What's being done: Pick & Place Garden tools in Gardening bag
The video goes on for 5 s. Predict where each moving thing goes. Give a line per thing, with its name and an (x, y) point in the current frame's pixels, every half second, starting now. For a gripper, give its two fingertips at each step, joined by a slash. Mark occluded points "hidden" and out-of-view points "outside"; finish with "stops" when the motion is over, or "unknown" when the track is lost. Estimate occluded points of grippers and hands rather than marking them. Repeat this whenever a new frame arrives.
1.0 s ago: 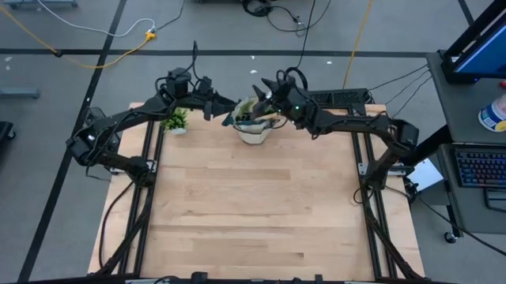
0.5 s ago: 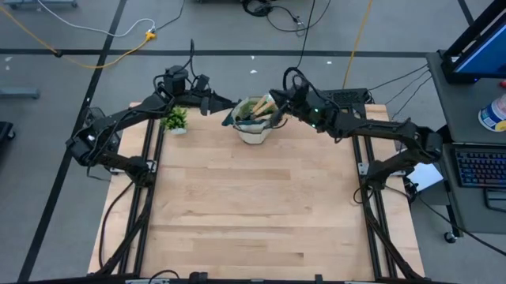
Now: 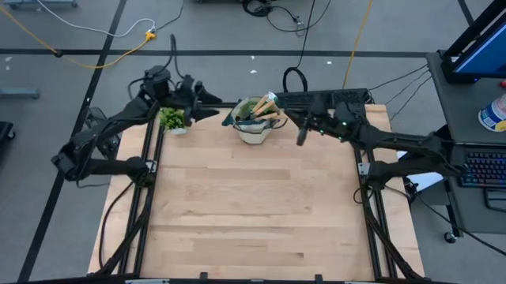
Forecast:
robot's left gripper: (223, 101)/(220, 112) (204, 111)/(201, 126) (213, 131)/(211, 146) (201, 136)/(199, 152) (199, 140)/(198, 154) (195, 141)/(195, 155) (198, 147)/(197, 162) (200, 151)/(200, 165) (202, 155)/(202, 167) stops
robot's right gripper: (284, 108)/(284, 108) (299, 115)/(299, 115) (299, 117)/(299, 117) (306, 121)/(306, 121) (314, 126)/(314, 126) (326, 132)/(326, 132) (327, 140)/(327, 140) (324, 144)/(324, 144) stops

